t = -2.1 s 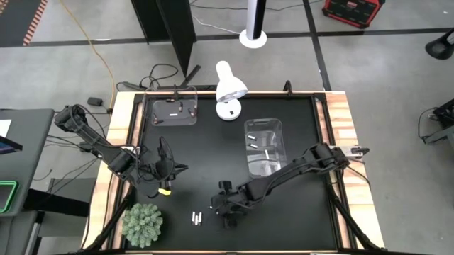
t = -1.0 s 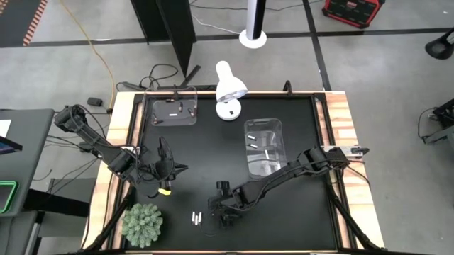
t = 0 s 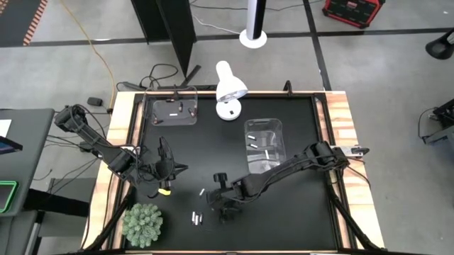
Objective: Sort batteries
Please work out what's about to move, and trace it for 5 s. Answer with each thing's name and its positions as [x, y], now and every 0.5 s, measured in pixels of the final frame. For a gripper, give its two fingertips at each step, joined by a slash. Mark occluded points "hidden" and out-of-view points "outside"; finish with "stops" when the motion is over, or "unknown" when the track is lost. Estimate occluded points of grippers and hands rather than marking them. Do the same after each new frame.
white battery: [202, 192] [194, 188] hidden hidden hidden hidden hidden hidden hidden hidden hidden
left gripper: [188, 168]/[188, 166] [175, 186]/[181, 178] [168, 198]/[180, 191] [168, 196]/[179, 187] [168, 194]/[177, 184] [166, 190]/[173, 180] [162, 188]/[169, 179] [159, 187]/[167, 178] stops
right gripper: [218, 204]/[217, 200] [215, 195]/[214, 191] [214, 193]/[214, 189] [215, 183]/[215, 179] [217, 172]/[216, 168] [217, 167]/[217, 163] [218, 166]/[218, 162] [219, 167]/[219, 163] stops

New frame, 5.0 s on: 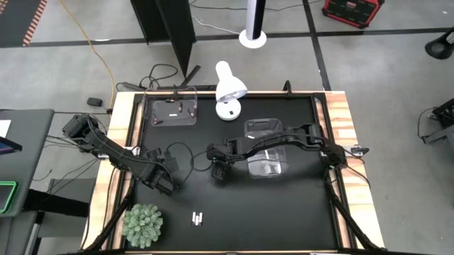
left gripper: [157, 184]/[163, 177] [157, 184]/[163, 177] [157, 184]/[163, 177] [157, 184]/[163, 177] [157, 186]/[163, 178] [157, 188]/[164, 180] [159, 188]/[166, 181] [159, 188]/[166, 181] [163, 194]/[171, 187] [171, 210]/[181, 202] [177, 222]/[188, 211]
right gripper: [221, 169]/[221, 165] [221, 171]/[221, 167] [222, 173]/[222, 168] [222, 172]/[222, 168] [235, 164]/[235, 160] [250, 155]/[250, 151] [256, 148]/[256, 144] [253, 147]/[255, 140] [252, 148]/[255, 139] [247, 151]/[250, 142] [237, 157]/[241, 148]

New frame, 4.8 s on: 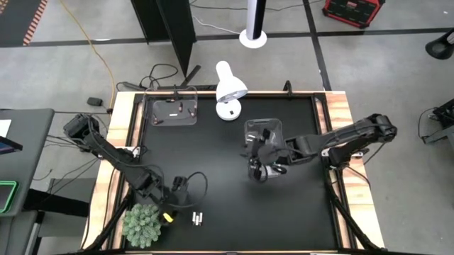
white battery: [194, 217] [194, 217] hidden [194, 217] [195, 217] hidden hidden hidden [237, 161] hidden hidden
white battery: [196, 220] [196, 220] [201, 220] [206, 221] [211, 222] stops
white battery: [200, 218] [201, 219] [205, 220] [212, 222] [219, 224] [224, 225] [229, 226] stops
left gripper: [174, 220]/[184, 210] [182, 225]/[193, 214] [186, 225]/[195, 215] [189, 222]/[193, 215] [191, 221]/[193, 215] [191, 219]/[192, 213] [194, 212]/[196, 207] [210, 193]/[211, 189] [238, 163]/[238, 159] [256, 163]/[256, 159] [258, 169]/[258, 166]
right gripper: [240, 154]/[243, 145] [233, 161]/[237, 152] [233, 161]/[236, 152] [234, 163]/[236, 153] [234, 163]/[236, 154] [234, 164]/[236, 154] [234, 167]/[236, 157] [239, 166]/[241, 157] [249, 162]/[254, 154] [253, 161]/[259, 153] [255, 163]/[260, 154]

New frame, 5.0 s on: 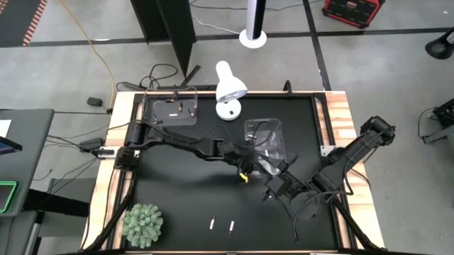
left gripper: [258, 169]/[258, 166] [256, 173]/[259, 164] [246, 177]/[251, 168] [208, 204]/[217, 196] [186, 206]/[197, 197] [183, 195]/[194, 185] [184, 182]/[192, 172] stops
right gripper: [255, 163]/[260, 154] [256, 164]/[261, 155] [255, 166]/[260, 157] [255, 170]/[260, 161] [244, 198]/[244, 188] [239, 215]/[236, 206] [236, 228]/[230, 219] [235, 230]/[229, 223] [234, 229]/[230, 224] [231, 224]/[228, 220] [228, 216]/[225, 212]

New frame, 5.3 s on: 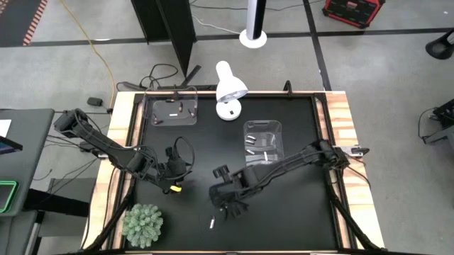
left gripper: [184, 181]/[192, 170] [183, 184]/[191, 174] [185, 193]/[195, 184] [187, 199]/[198, 189] [188, 200]/[199, 190] [187, 202]/[199, 193] [184, 208]/[197, 200] [189, 197]/[200, 188] [193, 188]/[201, 179] [197, 182]/[200, 173] [199, 178]/[200, 170]
right gripper: [226, 208]/[223, 204] [248, 185]/[246, 181] [261, 171]/[260, 167] [267, 165]/[266, 161] [267, 167]/[266, 161] [266, 166]/[265, 157] [258, 159]/[258, 149] [228, 200]/[223, 191] [220, 225]/[214, 216] [217, 226]/[211, 218] [215, 227]/[210, 220]

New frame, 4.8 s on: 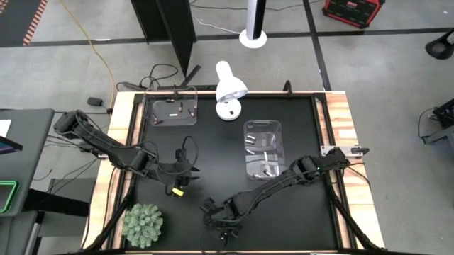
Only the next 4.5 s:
white battery: hidden hidden hidden hidden [199, 217] [215, 190] [231, 164] hidden hidden hidden
left gripper: [199, 178]/[200, 170] [199, 178]/[200, 170] [199, 178]/[200, 170] [200, 178]/[201, 171] [199, 178]/[199, 171] [197, 175]/[197, 168] [194, 171]/[194, 164] [191, 170]/[191, 164] [189, 169]/[189, 163] [187, 169]/[187, 163]
right gripper: [216, 227]/[209, 219] [214, 226]/[211, 221] [214, 225]/[211, 221] [209, 222]/[206, 218] [200, 218]/[198, 215] [216, 192]/[215, 188] [232, 166]/[231, 162] [248, 165]/[247, 161] [263, 164]/[262, 160] [270, 165]/[269, 161]

